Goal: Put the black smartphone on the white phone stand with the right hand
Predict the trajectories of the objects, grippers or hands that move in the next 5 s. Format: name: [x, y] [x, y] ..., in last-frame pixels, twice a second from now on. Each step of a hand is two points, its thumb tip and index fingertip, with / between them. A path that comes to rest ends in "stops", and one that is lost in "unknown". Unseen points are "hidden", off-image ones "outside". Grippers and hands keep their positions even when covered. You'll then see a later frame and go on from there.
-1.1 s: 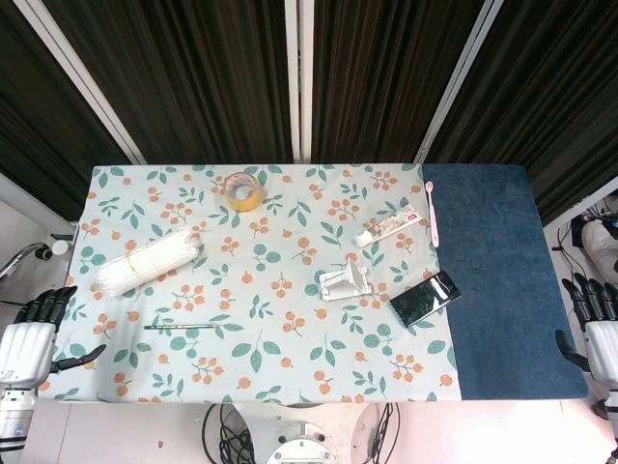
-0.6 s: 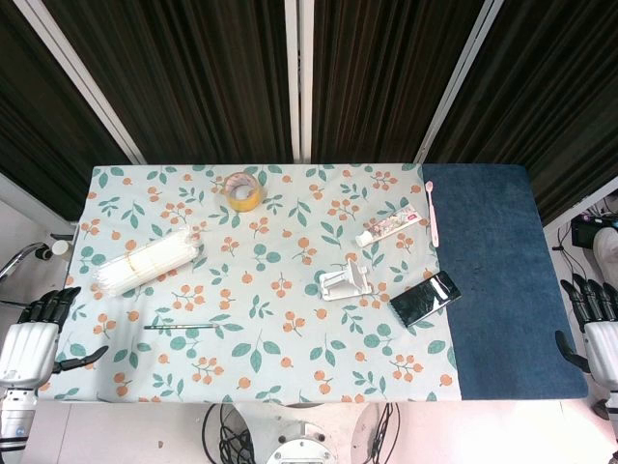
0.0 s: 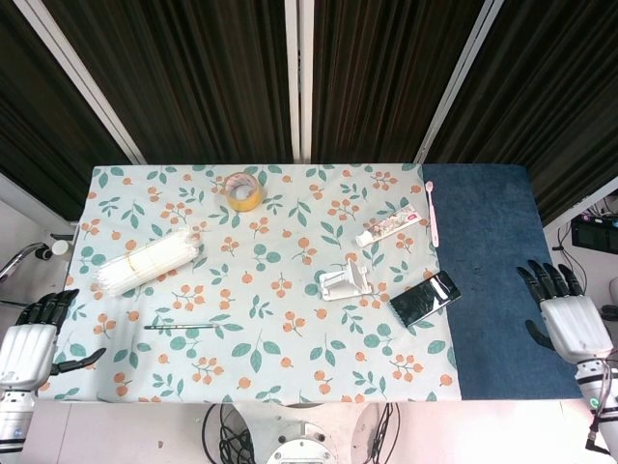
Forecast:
black smartphone: [425, 299] [425, 299] [425, 299] [425, 299] [423, 298] [424, 299] [422, 299] [420, 298] [420, 291] [413, 278] [385, 270]
right robot hand: [527, 321]/[518, 268] [488, 324]/[463, 273] [444, 320]/[419, 274] [425, 322]/[400, 277] [417, 320]/[394, 281] [417, 321]/[398, 286] [414, 320]/[397, 287] [414, 318]/[398, 284] [414, 311]/[400, 276] [407, 298]/[396, 260] [377, 289]/[371, 249]

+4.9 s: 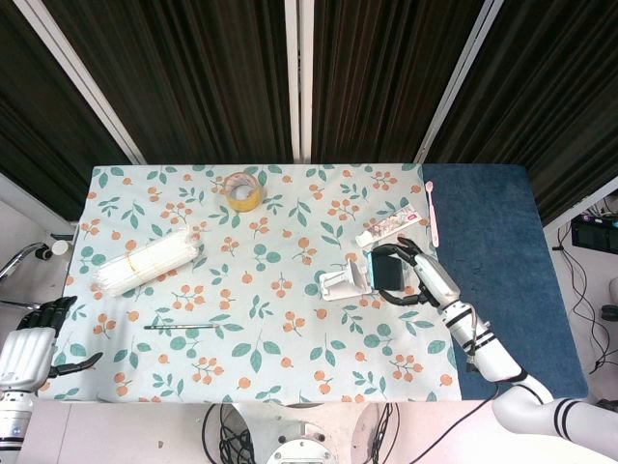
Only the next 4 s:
black smartphone: [388, 272] [373, 266] [363, 265] [357, 265] stops
right robot hand: [380, 291]/[372, 250] [366, 282]/[366, 243] [357, 281]/[358, 243] [352, 280]/[352, 244] [351, 281]/[351, 244] [351, 282]/[349, 245] [352, 286]/[349, 245] [366, 293]/[368, 236] [458, 312]/[467, 251]

